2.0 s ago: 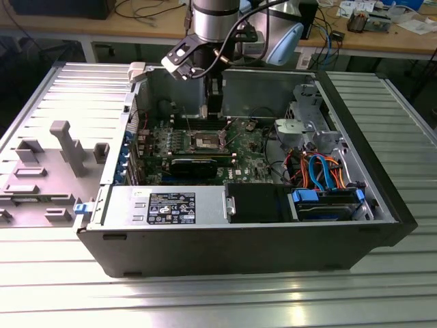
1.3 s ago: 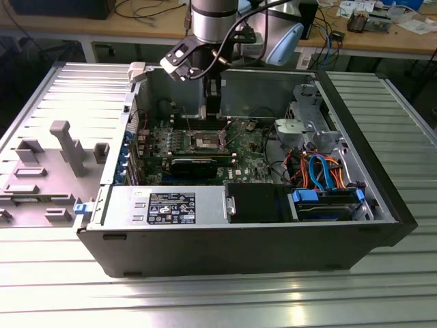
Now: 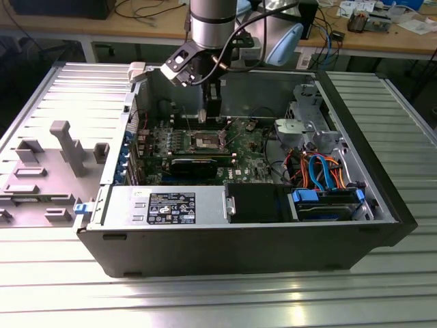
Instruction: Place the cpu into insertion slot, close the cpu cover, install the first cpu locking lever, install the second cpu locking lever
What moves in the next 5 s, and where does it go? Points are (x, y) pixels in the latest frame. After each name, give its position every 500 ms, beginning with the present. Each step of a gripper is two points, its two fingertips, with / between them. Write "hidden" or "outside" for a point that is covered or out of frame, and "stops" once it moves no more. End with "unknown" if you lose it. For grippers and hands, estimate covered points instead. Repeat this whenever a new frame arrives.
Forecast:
silver CPU chip: (209, 116) (208, 117) (208, 119) (208, 121) (208, 124) (208, 126) (207, 127) (207, 128) (207, 130) stops
gripper: (211, 123)/(209, 110) (210, 124)/(208, 111) (210, 125)/(208, 113) (210, 128)/(208, 115) (209, 132)/(208, 120) (209, 134)/(208, 121) (209, 135)/(208, 122) (209, 136)/(208, 123) (209, 137)/(207, 125) stops

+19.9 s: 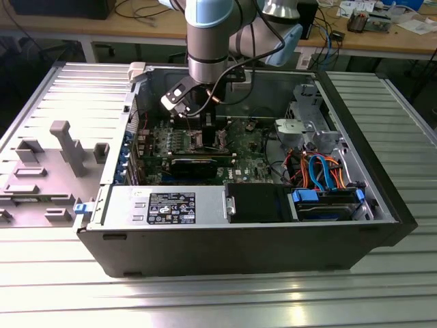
gripper: (208, 148)/(207, 130) (208, 148)/(207, 130) (205, 148)/(205, 130) (205, 147)/(205, 129) (204, 147)/(204, 129) (205, 147)/(204, 129) (205, 148)/(204, 131) (205, 147)/(205, 130) (205, 145)/(205, 128) (205, 142)/(205, 132) (205, 138)/(205, 136)

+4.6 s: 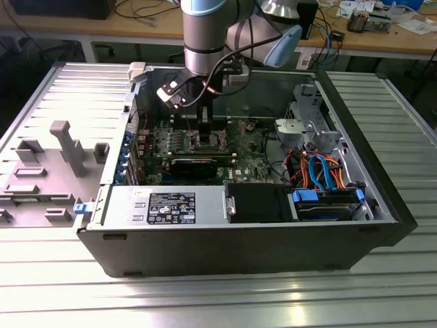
gripper: (205, 141)/(205, 133) (205, 138)/(205, 136) (205, 136)/(205, 136) (205, 135)/(205, 135) (205, 135)/(205, 135) (205, 135)/(205, 135) (205, 135)/(205, 134) (205, 134)/(205, 134) (205, 131)/(205, 131) stops

